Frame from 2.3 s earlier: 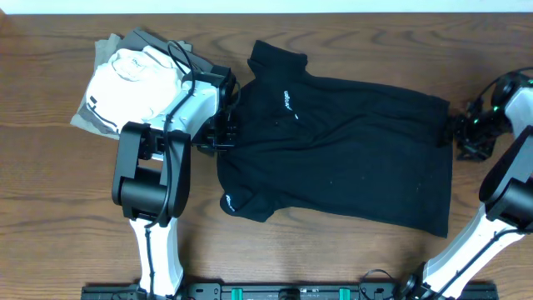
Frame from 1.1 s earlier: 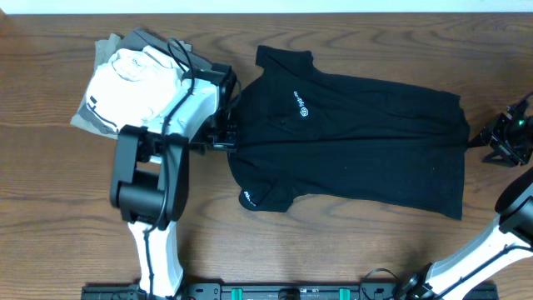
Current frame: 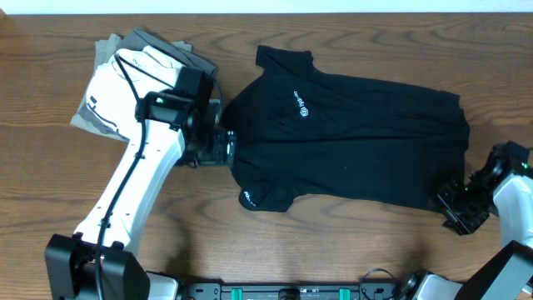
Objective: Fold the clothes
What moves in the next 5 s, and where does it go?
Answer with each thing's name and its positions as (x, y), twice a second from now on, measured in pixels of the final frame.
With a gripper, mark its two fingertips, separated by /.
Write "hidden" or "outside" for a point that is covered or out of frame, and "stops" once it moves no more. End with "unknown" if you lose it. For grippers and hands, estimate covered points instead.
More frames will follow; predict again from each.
black polo shirt: (345, 137) (345, 137) (345, 137) (347, 140) (348, 142) (348, 142) (348, 142) (348, 142) (348, 142) (345, 146) (341, 151)
robot's left gripper: (195, 162)/(232, 162) (202, 172)/(237, 171) (202, 171)/(237, 170) (213, 178)/(247, 178) (233, 212)/(267, 217) (251, 217)/(268, 221) (251, 236)/(252, 237) (248, 207)/(269, 215) (250, 210)/(268, 217) (245, 246)/(246, 246) (254, 234)/(255, 235)
robot's right gripper: (429, 205)/(444, 223) (452, 209)/(462, 226) (451, 212)/(453, 216) (484, 207)/(484, 207) (490, 207)/(490, 207) (491, 205)/(491, 205) (492, 204)/(492, 204) (490, 198)/(490, 198) (489, 197)/(489, 197) (488, 198)/(488, 198) (492, 185)/(492, 185)

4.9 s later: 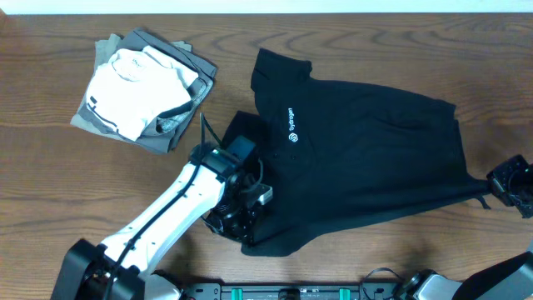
black polo shirt: (341, 152) (341, 147) (341, 142) stops
robot's left gripper: (250, 243)/(251, 244) (249, 188)/(251, 189) (247, 161)/(250, 162) (216, 124)/(254, 136) (235, 56)/(272, 61) (252, 54)/(277, 57) (256, 57)/(269, 58) (267, 63)/(268, 63) (264, 42)/(264, 42) (274, 66)/(275, 66) (272, 74)/(273, 74)
robot's right gripper: (494, 190)/(494, 190) (493, 160)/(493, 160) (483, 146)/(483, 146) (480, 131)/(489, 145) (464, 110)/(478, 123) (442, 119)/(455, 130) (432, 118)/(444, 128) (439, 119)/(452, 128) (457, 97)/(473, 108) (438, 103)/(450, 113) (446, 94)/(459, 104)

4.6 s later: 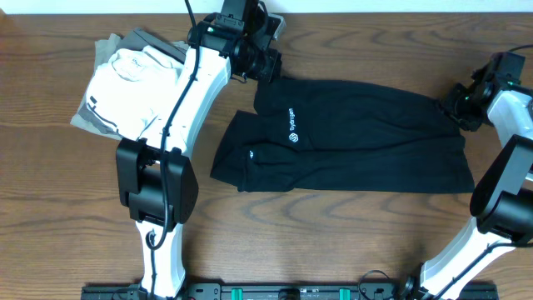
black polo shirt: (343, 141) (343, 141) (343, 141) (343, 141) (343, 141) (344, 140) (346, 140) (346, 142) (345, 149) (343, 154) (342, 154)
robot's left gripper: (273, 70)/(274, 70) (272, 74)/(273, 74) (274, 75)/(274, 75) (266, 70)/(267, 70) (265, 72)/(266, 73) (269, 74)/(270, 74) (267, 80)/(268, 81) (259, 91)/(260, 91) (247, 125)/(248, 125) (241, 145)/(242, 146) (237, 149)/(242, 150)
robot's right gripper: (437, 104)/(451, 115) (444, 97)/(457, 106) (449, 102)/(449, 102) (458, 88)/(463, 90) (447, 101)/(459, 109) (444, 100)/(453, 106) (453, 98)/(453, 98) (468, 76)/(468, 76) (462, 98)/(462, 98) (474, 125)/(474, 125) (466, 127)/(496, 142)

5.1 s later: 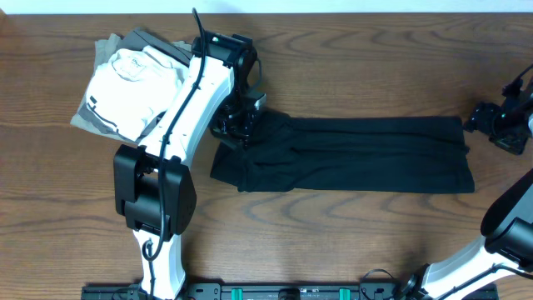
black polo shirt: (342, 154) (342, 154) (342, 154) (342, 154) (342, 154) (343, 154) (349, 153) (354, 152) (355, 152) (352, 152) (350, 152)
robot's left gripper: (236, 148)/(244, 150) (237, 135)/(251, 139) (222, 103)/(237, 106) (199, 79)/(219, 81) (199, 79)/(220, 81) (198, 79)/(220, 82) (198, 79)/(220, 82) (198, 79)/(220, 82) (198, 79)/(220, 82) (200, 92)/(225, 94) (242, 132)/(263, 131)
robot's right gripper: (465, 126)/(497, 143) (456, 139)/(481, 152) (450, 153)/(461, 158) (452, 154)/(468, 161) (453, 155)/(464, 161) (449, 155)/(450, 155) (491, 136)/(491, 136) (453, 119)/(453, 119) (369, 142)/(377, 142) (381, 125)/(402, 128) (419, 127)/(440, 136)

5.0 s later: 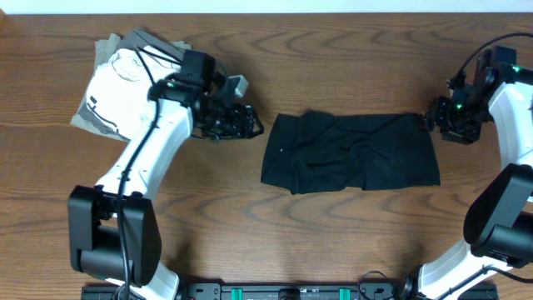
black polo shirt: (350, 152) (350, 152) (352, 152) (354, 152) (362, 157) (338, 154) (319, 148) (335, 153) (344, 156) stops
robot's left gripper: (242, 132)/(263, 131) (268, 145)/(290, 141) (274, 148)/(293, 142) (291, 150)/(312, 146) (307, 154)/(310, 154) (264, 144)/(265, 144) (313, 147)/(314, 147) (331, 133)/(331, 133) (356, 144)/(374, 157) (305, 126)/(330, 140) (293, 126)/(317, 130)
robot's right gripper: (419, 127)/(440, 136) (419, 126)/(440, 135) (419, 127)/(438, 135) (418, 127)/(438, 135) (419, 127)/(438, 135) (419, 128)/(437, 136) (419, 128)/(437, 136) (417, 127)/(435, 135) (417, 128)/(435, 136) (406, 126)/(425, 134) (375, 125)/(384, 126)

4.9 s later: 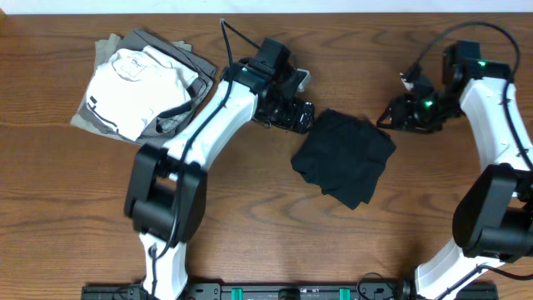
black polo shirt: (344, 157) (346, 159) (347, 162) (334, 151) (209, 77) (147, 77) (141, 92) stops
robot's left gripper: (289, 121)/(315, 127) (309, 146)/(331, 147) (324, 156)/(340, 161) (321, 154)/(323, 154) (196, 50)/(198, 50) (115, 112)/(132, 99) (79, 134)/(101, 108) (79, 104)/(127, 98) (133, 111)/(189, 131) (136, 107)/(190, 126) (136, 106)/(190, 126)
robot's right gripper: (377, 124)/(391, 127) (371, 145)/(371, 145) (373, 155)/(373, 155) (380, 159)/(380, 159) (402, 108)/(405, 108) (402, 109)/(404, 109) (400, 108)/(406, 110) (389, 93)/(406, 94) (400, 99)/(449, 92) (401, 105)/(450, 99) (424, 123)/(489, 111)

